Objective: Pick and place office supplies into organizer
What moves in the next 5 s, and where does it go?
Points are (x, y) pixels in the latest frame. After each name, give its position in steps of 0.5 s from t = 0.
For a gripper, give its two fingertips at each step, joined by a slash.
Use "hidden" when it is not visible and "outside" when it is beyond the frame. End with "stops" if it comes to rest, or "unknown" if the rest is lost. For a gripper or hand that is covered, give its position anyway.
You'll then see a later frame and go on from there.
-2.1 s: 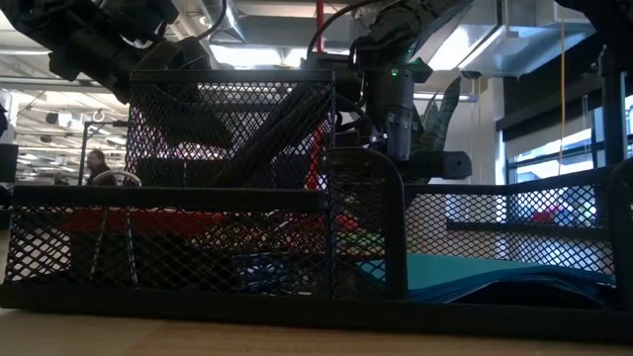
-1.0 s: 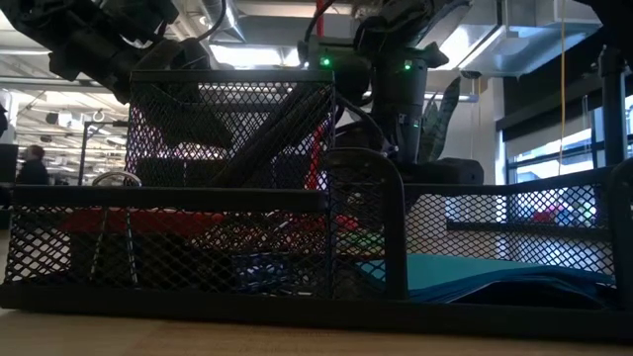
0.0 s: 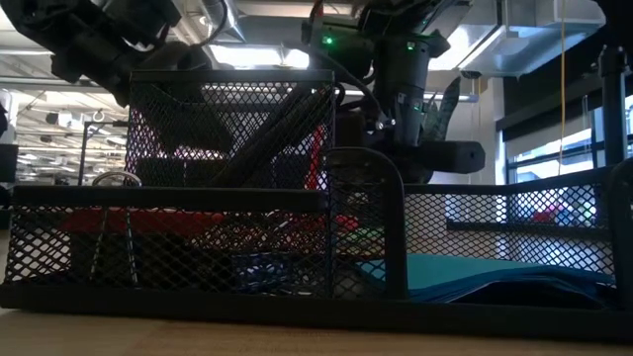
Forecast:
green-handled scissors: (331, 241) (331, 241) (331, 241) (331, 241) (335, 241) (342, 241) (350, 242) (352, 242) stops
left gripper: (231, 148)/(224, 153) (252, 184)/(241, 187) (274, 216)/(258, 218) (287, 231)/(266, 233) (290, 233)/(269, 235) (291, 230)/(271, 232) (289, 236)/(273, 238) (284, 238)/(273, 239) stops
right gripper: (366, 230)/(382, 232) (372, 235)/(387, 237) (378, 239)/(393, 241) (378, 239)/(397, 240) (377, 238)/(401, 240) (376, 236)/(407, 238) (376, 238)/(412, 239) (377, 238)/(412, 239) (378, 238)/(412, 239) (379, 238)/(412, 239) (380, 216)/(407, 218)

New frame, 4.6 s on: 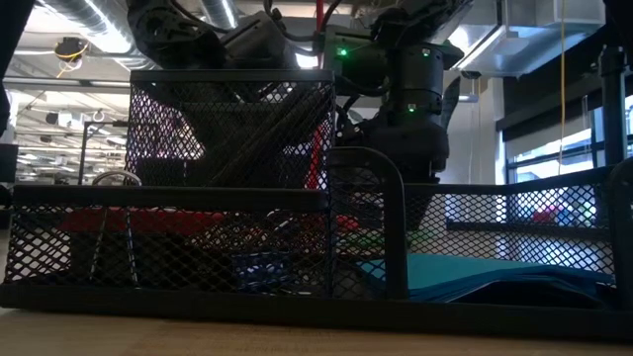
right gripper: (380, 237)/(411, 238) (380, 211)/(405, 213) (398, 196)/(415, 199) (429, 172)/(439, 177) (400, 196)/(417, 200) (385, 203)/(407, 208) (380, 214)/(415, 219) (381, 228)/(420, 234) (374, 237)/(410, 242) (378, 239)/(400, 242) (380, 239)/(398, 242)

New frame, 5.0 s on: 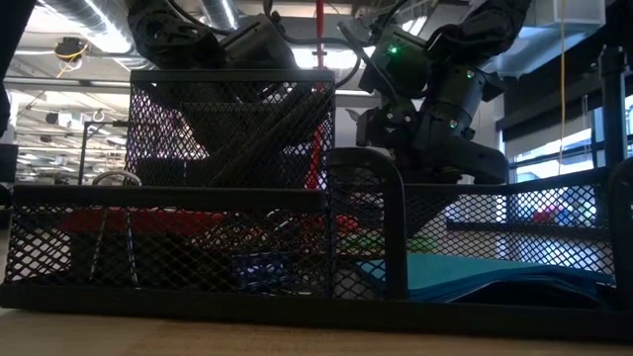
green-handled scissors: (357, 243) (357, 242) (352, 208) (348, 167) (346, 104) (344, 41) (330, 10) (307, 4) (298, 4) (303, 21) (301, 66)
left gripper: (287, 237)/(267, 239) (269, 216)/(241, 220) (234, 206)/(207, 210) (204, 198)/(179, 203) (197, 202)/(172, 207) (189, 205)/(165, 210) stops
right gripper: (380, 239)/(398, 242) (389, 237)/(408, 240) (389, 201)/(408, 204) (389, 160)/(408, 163) (384, 99)/(404, 102) (380, 39)/(399, 42) (367, 5)/(388, 8) (356, 0)/(379, 0) (352, 0)/(376, 0) (343, 5)/(369, 11) (331, 26)/(356, 39)

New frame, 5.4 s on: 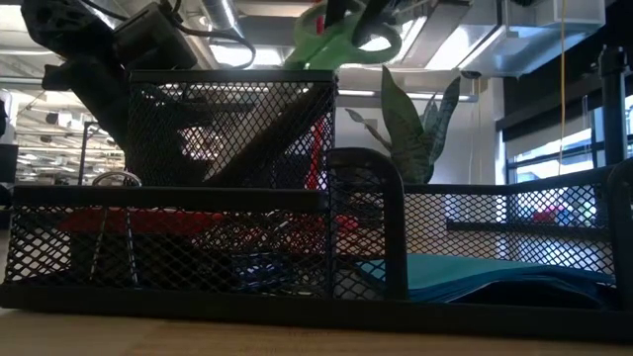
green-handled scissors: (304, 79) (291, 78) (284, 80) (286, 89) stops
left gripper: (188, 206)/(163, 211) (185, 206)/(161, 211) (184, 206)/(160, 211) (184, 206)/(160, 211) (184, 206)/(160, 211) (184, 206)/(160, 211) (185, 205)/(161, 209) (183, 194)/(158, 201) (167, 202)/(139, 209) (158, 224)/(132, 230) (157, 236)/(136, 240)
right gripper: (328, 30)/(356, 44) (320, 25)/(348, 40) (314, 30)/(345, 48) (315, 33)/(349, 49) (333, 33)/(360, 43) (358, 30)/(374, 33) outside outside outside outside outside

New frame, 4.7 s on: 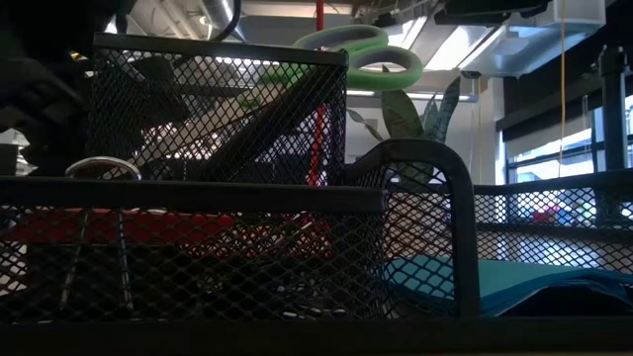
left gripper: (158, 232)/(133, 237) (155, 239)/(138, 242) (154, 241)/(143, 244) (163, 238)/(154, 241) (185, 232)/(176, 235) (203, 233)/(195, 236) (205, 233)/(197, 236) (205, 233)/(197, 236) (205, 233)/(197, 236) (205, 233)/(197, 236) (208, 233)/(191, 236)
right gripper: outside outside outside outside (445, 97)/(453, 109) (431, 170)/(442, 181) (410, 213)/(424, 222) (382, 235)/(397, 243) (368, 245)/(383, 252) (370, 247)/(381, 252) (372, 248)/(380, 252)

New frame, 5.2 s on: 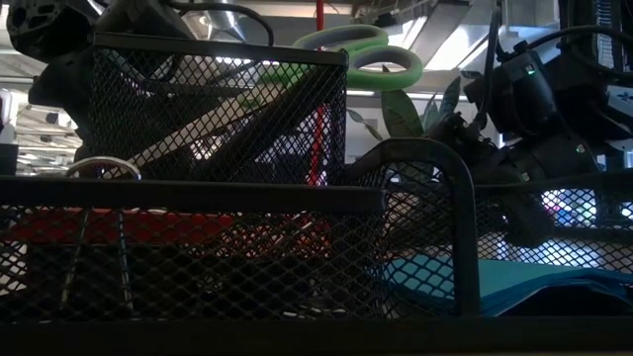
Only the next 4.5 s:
green-handled scissors: (285, 94) (285, 94) (285, 94) (285, 94) (285, 94) (285, 94) (285, 94) (272, 95) (263, 96) (254, 97)
orange pencil: hidden (331, 247) (351, 176) (318, 17) (307, 12) (269, 9) (234, 9) (269, 70) (266, 86) (249, 88)
black mesh desk organizer: (318, 226) (318, 226) (318, 226) (318, 226) (318, 226) (318, 226) (318, 226) (318, 226) (312, 226) (304, 225)
left gripper: (211, 232)/(188, 236) (188, 198)/(160, 205) (158, 196)/(131, 203) (154, 198)/(127, 205) (157, 201)/(129, 208) (158, 207)/(131, 214) (154, 224)/(127, 230) stops
right gripper: (373, 248)/(380, 252) (374, 238)/(381, 242) (388, 158)/(395, 162) (362, 0)/(370, 0) outside outside outside outside outside outside

